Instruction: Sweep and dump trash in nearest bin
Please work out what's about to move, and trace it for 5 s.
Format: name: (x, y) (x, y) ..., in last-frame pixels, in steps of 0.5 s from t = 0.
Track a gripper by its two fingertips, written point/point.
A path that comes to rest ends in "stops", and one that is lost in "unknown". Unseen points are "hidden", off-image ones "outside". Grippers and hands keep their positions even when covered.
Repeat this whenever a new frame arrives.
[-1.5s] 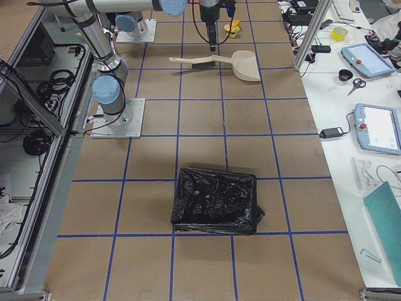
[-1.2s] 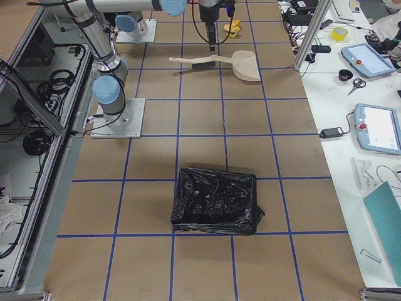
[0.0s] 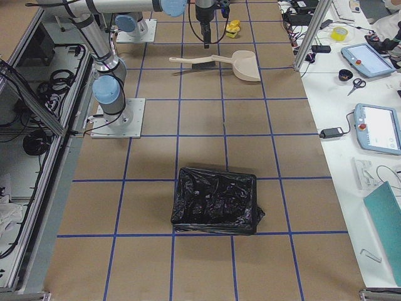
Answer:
beige dustpan: (242, 65) (242, 65) (242, 65) (242, 65) (242, 65) (242, 65) (242, 65) (243, 64) (243, 63) (244, 62) (241, 49)
robot's left gripper: outside outside outside outside (220, 1)/(219, 8) (231, 17)/(232, 25) (232, 39)/(233, 46) (223, 53)/(224, 62) (220, 58)/(220, 65) (220, 57)/(220, 60) (222, 42)/(221, 45)
robot's right gripper: (204, 34)/(207, 47) (197, 34)/(199, 46) (190, 39)/(192, 49) (186, 42)/(190, 51) (183, 48)/(187, 58) (180, 51)/(184, 60) (179, 53)/(183, 62) (179, 55)/(182, 63) (179, 56)/(181, 64) stops

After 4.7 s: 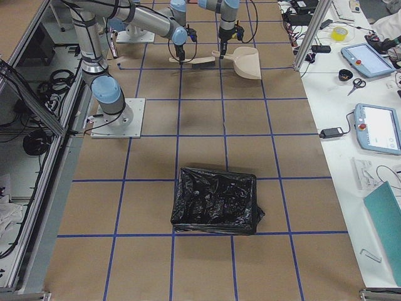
cream hand brush with black bristles: (195, 62) (195, 60) (196, 58) (203, 54) (211, 50) (222, 48) (233, 45) (236, 45) (235, 42) (234, 40) (231, 38)
beige dustpan: (244, 61) (240, 41) (235, 21) (226, 8) (221, 1) hidden hidden hidden (233, 9) (232, 12) (232, 13)
robot's left gripper: (221, 53)/(221, 56) (221, 32)/(219, 35) (215, 4)/(212, 6) outside outside outside outside outside outside stops
robot's right gripper: (178, 57)/(181, 65) (179, 60)/(181, 64) (180, 59)/(181, 62) (184, 55)/(185, 58) (194, 48)/(194, 51) (210, 43)/(211, 46) (219, 45)/(220, 47) (221, 44)/(222, 46) (220, 41)/(221, 43) (219, 38)/(219, 40) (215, 33)/(214, 35)

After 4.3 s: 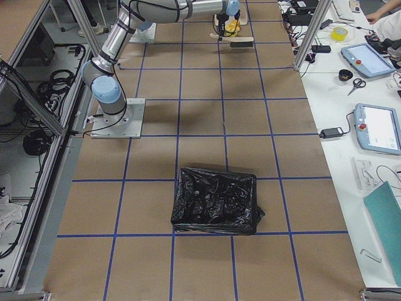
cream hand brush with black bristles: (235, 41) (232, 39) (229, 37) (227, 34) (227, 32) (227, 29) (226, 25) (222, 20) (217, 16) (217, 14) (222, 15)
yellow sponge piece: (231, 34) (231, 34) (231, 33) (231, 31) (231, 28) (231, 24) (231, 21) (230, 19) (228, 18) (228, 16) (229, 14)
golden bread piece: (232, 29) (232, 29) (232, 29) (232, 28) (232, 25) (232, 23) (232, 20) (231, 17) (230, 15) (229, 13) (229, 11)
round yellow-orange lump: (235, 23) (235, 23) (235, 23) (235, 23) (236, 22) (237, 21) (239, 19) (239, 18) (239, 18) (240, 17) (240, 15)
robot's right gripper: (220, 39)/(220, 41) (217, 35)/(216, 37) (213, 31)/(212, 33) (211, 30)/(210, 32) (210, 30)/(210, 33) (212, 27)/(211, 30) (210, 20)/(209, 23) (205, 15)/(204, 17) (201, 8)/(200, 11) (199, 11)/(198, 14) (199, 11)/(198, 14)

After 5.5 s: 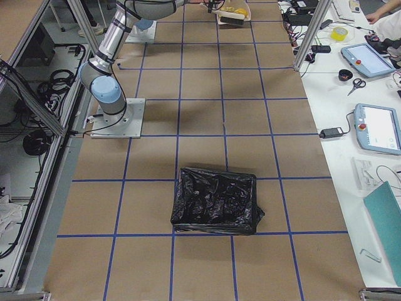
cream hand brush with black bristles: (227, 17) (229, 25) (229, 32) (223, 36) (218, 40) (215, 47) (211, 53) (208, 57) (204, 59) (201, 62) (199, 63)
beige dustpan: (233, 10) hidden hidden hidden hidden hidden hidden hidden hidden hidden (244, 1)
robot's right gripper: (209, 11)/(208, 13) (216, 18)/(216, 20) (210, 30)/(210, 33) (204, 35)/(204, 38) (200, 37)/(200, 40) (197, 44)/(197, 47) (194, 50)/(194, 53) (191, 53)/(191, 56) (187, 56)/(187, 59) (185, 58)/(185, 61) (183, 60)/(183, 63)

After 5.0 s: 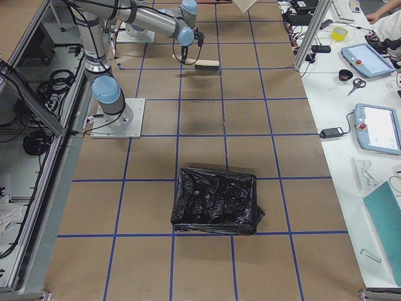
beige dustpan: (244, 1) (251, 5) (258, 10) (259, 26) (260, 40) (255, 51) (250, 62) (248, 64) (245, 65) stops
robot's left gripper: outside outside (234, 7)/(233, 10) (236, 24)/(236, 27) (237, 37)/(237, 40) (233, 50)/(233, 54) (229, 55)/(229, 59) (226, 56)/(225, 59) (223, 58)/(223, 61) stops
robot's right gripper: (183, 60)/(183, 63) (182, 59)/(182, 62) (181, 59)/(181, 62) (181, 58)/(181, 63) (182, 56)/(182, 63) (189, 47)/(188, 56) (196, 41)/(195, 53) (200, 42)/(200, 53) (209, 46)/(209, 58) (219, 44)/(219, 58) (224, 40)/(223, 52)

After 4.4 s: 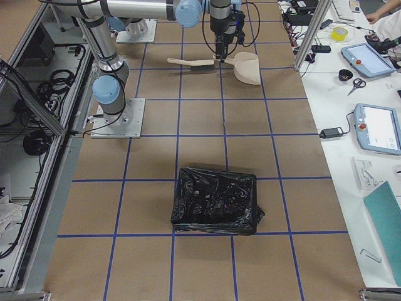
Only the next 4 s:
robot's left gripper: (222, 59)/(222, 63) (221, 57)/(221, 61) (222, 57)/(222, 60) (221, 52)/(221, 60) (222, 36)/(223, 45) (216, 14)/(216, 22) outside/(200, 6) outside outside
robot's right gripper: (218, 45)/(218, 58) (224, 42)/(222, 54) (225, 34)/(224, 46) (224, 34)/(224, 46) (224, 34)/(223, 46) (224, 34)/(223, 46) (224, 32)/(223, 44) stops

